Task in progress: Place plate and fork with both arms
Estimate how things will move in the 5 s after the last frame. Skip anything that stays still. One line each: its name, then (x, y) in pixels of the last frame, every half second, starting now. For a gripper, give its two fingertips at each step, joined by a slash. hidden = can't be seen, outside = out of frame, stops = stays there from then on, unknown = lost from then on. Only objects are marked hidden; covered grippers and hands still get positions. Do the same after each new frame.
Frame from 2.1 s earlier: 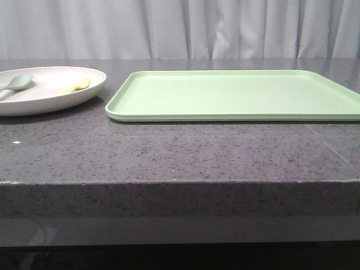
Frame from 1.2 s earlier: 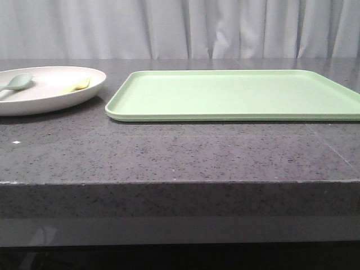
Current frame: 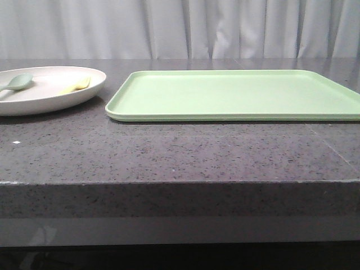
pale pink plate: (38, 91) (38, 91) (38, 91) (38, 91) (38, 91) (38, 91) (38, 91) (49, 79) (68, 58) (86, 37) (144, 28)
yellow fork: (72, 88) (72, 88) (72, 88) (72, 88) (72, 88) (72, 88) (72, 88) (84, 76) (104, 56) (124, 35) (181, 23)
pale green spoon: (11, 86) (11, 86) (11, 86) (11, 86) (11, 86) (11, 86) (11, 86) (23, 74) (43, 54) (63, 34) (121, 25)
robot's left gripper: outside outside outside outside outside outside outside outside outside outside (83, 32)/(84, 31)

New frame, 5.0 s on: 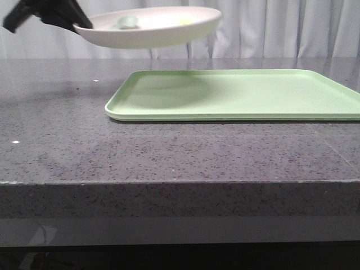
pale pink plate: (147, 28) (213, 67) (231, 83) stops
yellow fork: (184, 22) (240, 68) (256, 84) stops
pale green spoon: (124, 25) (181, 65) (196, 80) stops
robot's left gripper: (87, 33)/(88, 32) (154, 73)/(156, 72) (171, 86)/(172, 85) (160, 79)/(175, 71) outside outside outside stops
robot's right gripper: outside outside outside outside outside outside outside outside outside (262, 30)/(287, 31) (252, 54)/(274, 56)

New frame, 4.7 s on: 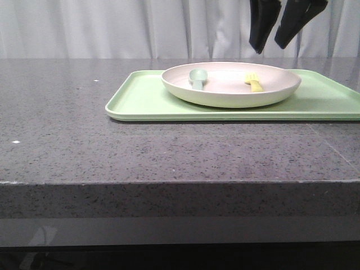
yellow fork: (255, 86) (255, 86) (255, 86) (254, 86) (254, 84) (278, 63) (306, 63) (320, 82) (320, 89) stops
robot's right gripper: (255, 43)/(279, 44) (248, 60)/(270, 62) (243, 73)/(264, 74) (241, 84)/(261, 86) (244, 85)/(253, 86) (260, 50)/(270, 51) (318, 45)/(329, 46) (309, 79)/(320, 81) (304, 75)/(326, 78) outside outside

